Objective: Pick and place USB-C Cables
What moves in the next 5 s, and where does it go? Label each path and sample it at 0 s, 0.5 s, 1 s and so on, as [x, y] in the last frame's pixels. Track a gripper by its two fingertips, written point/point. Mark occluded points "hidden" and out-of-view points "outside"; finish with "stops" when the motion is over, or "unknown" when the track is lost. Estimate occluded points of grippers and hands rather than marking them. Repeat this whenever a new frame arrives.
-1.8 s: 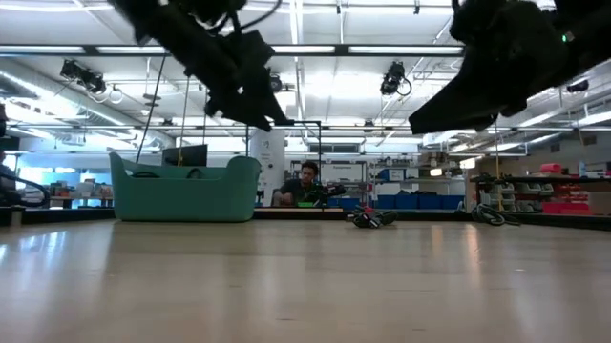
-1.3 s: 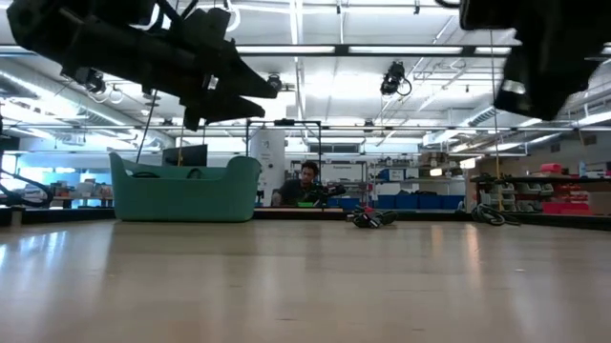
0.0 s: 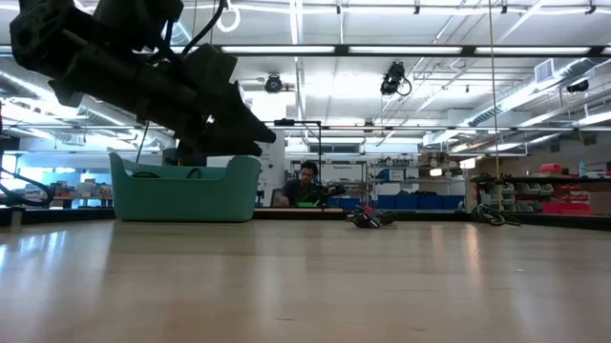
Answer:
black coiled cable: hidden [510, 140] [386, 84] [318, 55] [313, 52] [256, 86] [185, 129] [164, 180] [170, 183] stops
robot's left gripper: [261, 150]/[273, 139] [265, 150]/[275, 138] [286, 98]/[281, 87] [313, 63]/[315, 44] [318, 59]/[319, 55] [256, 75]/[256, 75] [188, 104]/[189, 104] [156, 178]/[157, 178] [150, 167]/[162, 169] [169, 164]/[175, 165] [173, 180]/[173, 180]
robot's right gripper: outside outside [349, 55]/[350, 57] [307, 14]/[307, 16] [306, 6]/[308, 11] [336, 63]/[346, 60] [349, 108]/[356, 108] [347, 103]/[355, 104] [346, 100]/[354, 101] [347, 99]/[355, 101] [361, 93]/[370, 92]

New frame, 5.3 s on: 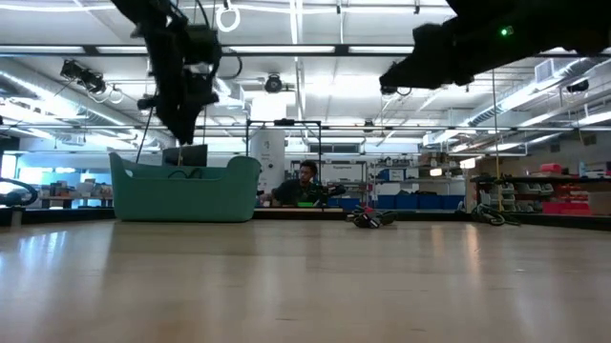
black bundled cable: [368, 219] [368, 219] [368, 219] [346, 192] [316, 144] [282, 77] [269, 75] [224, 71] [191, 160] hidden hidden
robot's left gripper: [184, 145]/[190, 145] [256, 126]/[262, 122] [279, 107]/[283, 98] [277, 119]/[281, 109] [278, 110]/[280, 104] [289, 76]/[293, 57] [293, 68]/[294, 65] [237, 55]/[240, 54] [225, 165]/[228, 162] [240, 169]/[250, 159] [255, 135]/[265, 129]
robot's right gripper: [381, 83]/[392, 81] [397, 169]/[401, 172] [379, 203]/[375, 197] [381, 226]/[381, 225] [322, 129]/[321, 130] [272, 95]/[272, 96] [274, 96]/[272, 102] [329, 168]/[329, 174] [329, 159]/[328, 166] [336, 165]/[335, 172] [396, 152]/[398, 156]

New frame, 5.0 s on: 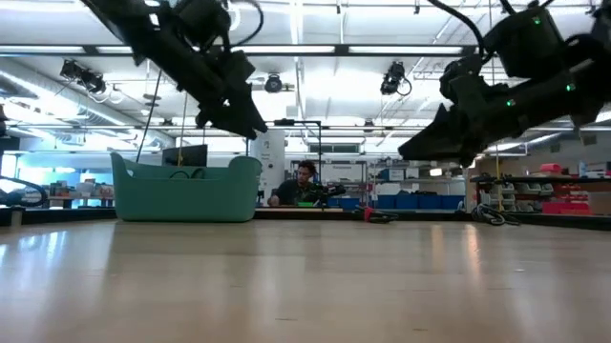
loosely coiled black cable: [494, 215] [494, 215] [494, 215] [495, 217] [485, 216] [351, 120] [309, 44] [299, 48] [248, 57] [199, 91] [197, 118]
robot's left gripper: [255, 135]/[265, 129] [260, 107]/[269, 96] [257, 106]/[265, 92] [254, 99]/[262, 83] [253, 96]/[261, 80] [255, 94]/[262, 79] [279, 39]/[281, 15] [341, 61]/[350, 43] [302, 73]/[303, 72] [217, 131]/[218, 131] [196, 185]/[204, 182]
robot's right gripper: [396, 152]/[398, 156] [458, 174]/[463, 173] [466, 206]/[486, 201] [478, 226]/[490, 221] [462, 223]/[463, 222] [349, 105]/[349, 106] [324, 4]/[324, 6] [304, 9]/[304, 11] [313, 15]/[310, 29] [343, 54]/[341, 65] [343, 61]/[340, 72]

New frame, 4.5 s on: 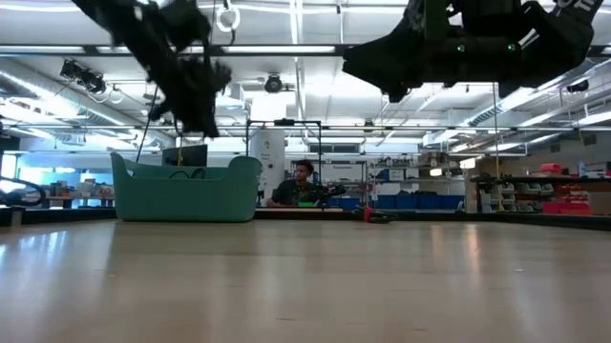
loosely coiled black cable: [199, 91] [197, 118] [196, 146] [195, 174] [192, 176] [187, 179] [183, 181] stops
black cable with red strap: [375, 215] [375, 215] [375, 215] [375, 215] [375, 215] [375, 215] [375, 215] [375, 215] [372, 215] [345, 199] [325, 50]
robot's left gripper: [217, 131]/[218, 131] [196, 185]/[204, 182] [199, 149]/[211, 148] [206, 171]/[211, 170] [222, 150]/[222, 150] [199, 183]/[200, 183] [211, 170]/[217, 171] [250, 151]/[262, 151] [280, 132]/[294, 126] [257, 141]/[269, 137] [271, 67]/[272, 52]
robot's right gripper: [343, 54]/[341, 65] [343, 61]/[340, 72] [343, 62]/[340, 73] [344, 73]/[341, 84] [345, 70]/[342, 82] [345, 70]/[342, 82] [348, 128]/[353, 135] [377, 187]/[390, 190] [369, 221]/[381, 219] [355, 204]/[358, 205] [332, 73]/[331, 74]

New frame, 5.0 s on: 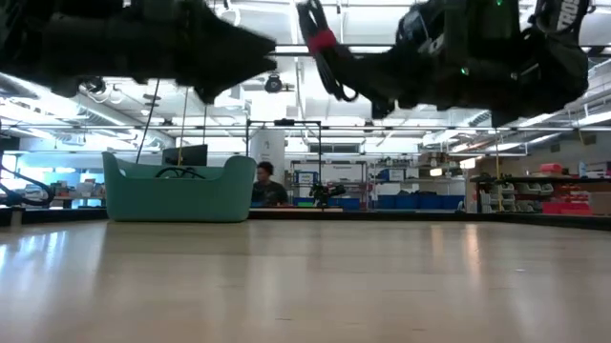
black cable with red strap: [325, 50] [300, 43] [276, 37] [251, 30] [194, 91] [151, 148] [157, 173] stops
robot's left gripper: [271, 67]/[272, 52] [310, 13]/outside [328, 3]/outside [281, 11]/[283, 8] [214, 90]/[216, 88] [165, 155]/[169, 155] [158, 162]/[173, 161] [182, 108]/[194, 98] [190, 62]/[189, 43] [158, 72]/[154, 62] [165, 94]/[163, 91]
robot's right gripper: [332, 73]/[331, 74] [309, 46]/[309, 47] [310, 55]/[308, 58] [306, 80]/[305, 89] [310, 124]/[314, 128] [310, 124]/[314, 128] [331, 133]/[334, 136] [418, 99]/[416, 105] [455, 87]/[455, 87] [463, 83]/[462, 83] [462, 76]/[461, 76]

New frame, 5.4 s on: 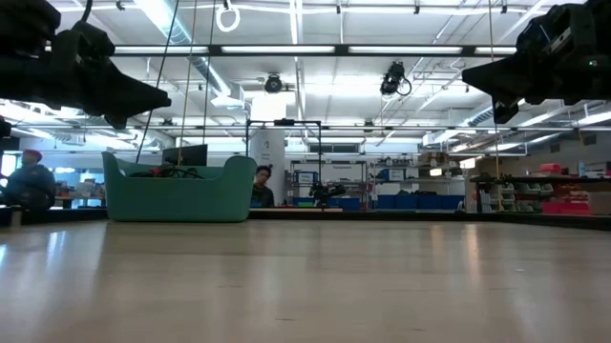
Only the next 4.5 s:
robot's left gripper: [169, 101]/[167, 97] [166, 94]/[164, 89] [165, 80]/[162, 75] [165, 81]/[162, 76] stops
robot's right gripper: [462, 76]/[461, 77] [487, 24]/[486, 25] outside outside outside [492, 78]/[491, 79] stops

